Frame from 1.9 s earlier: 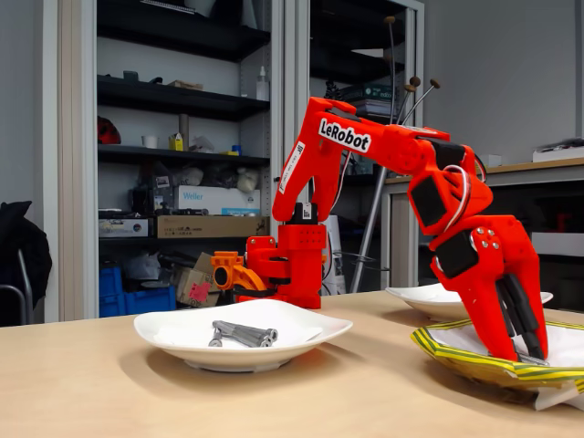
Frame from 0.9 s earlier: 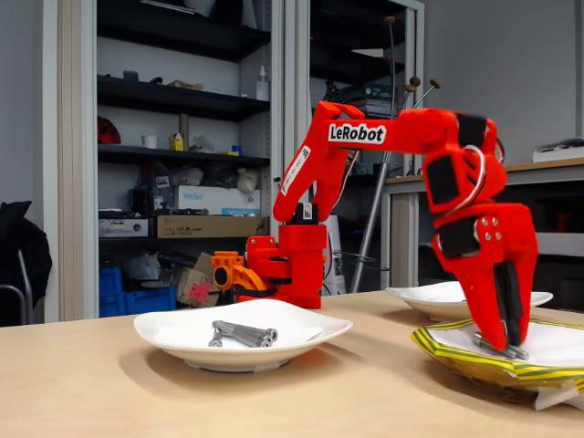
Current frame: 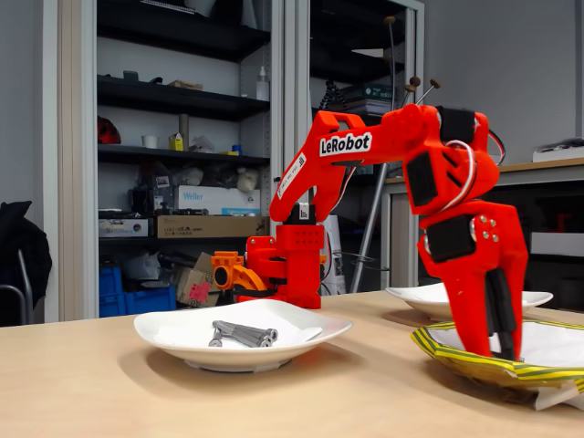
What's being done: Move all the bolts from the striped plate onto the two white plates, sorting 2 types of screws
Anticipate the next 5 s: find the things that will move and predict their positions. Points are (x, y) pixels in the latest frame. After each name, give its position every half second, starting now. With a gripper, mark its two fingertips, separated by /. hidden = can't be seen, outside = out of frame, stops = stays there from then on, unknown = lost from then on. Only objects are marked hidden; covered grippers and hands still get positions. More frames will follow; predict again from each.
short silver bolt: (493, 355) (489, 344) (486, 335) hidden hidden hidden hidden hidden hidden hidden hidden
short silver bolt: (499, 353) (499, 353) (499, 352) (499, 353) (499, 353) (499, 353) (499, 353) (495, 343) (490, 331) (486, 316) (483, 300)
gripper: (511, 362)/(496, 365) (515, 369)/(513, 369) (511, 325)/(510, 325) (520, 261)/(519, 261) (496, 283)/(486, 286) (536, 288)/(527, 290) (521, 349)/(509, 351) (508, 366)/(498, 368) (496, 344)/(496, 344) (497, 319)/(497, 319) (503, 266)/(503, 266)

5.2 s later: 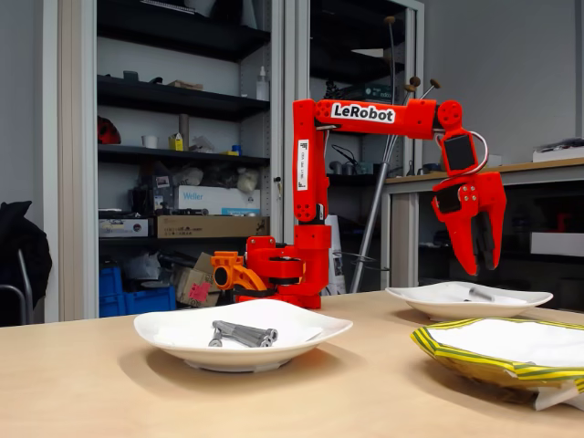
short silver bolt: (482, 294) (469, 299) (464, 301) stops
short silver bolt: hidden hidden hidden hidden hidden hidden (509, 312) (485, 276) (457, 278) (453, 290) (450, 302)
gripper: (494, 268)/(487, 270) (528, 266)/(517, 269) (514, 306)/(524, 297) (499, 365)/(516, 361) (506, 374)/(510, 374) (499, 369)/(499, 369) (504, 329)/(504, 329) (482, 267)/(482, 267) (464, 277)/(456, 280) (470, 271)/(466, 272) (436, 291)/(436, 291)

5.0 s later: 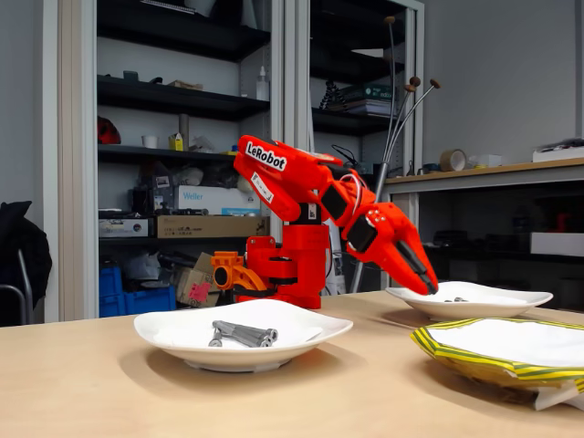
gripper: (436, 291)/(436, 291) (393, 315)/(393, 315) (365, 321)/(365, 321) (356, 321)/(356, 321) stops

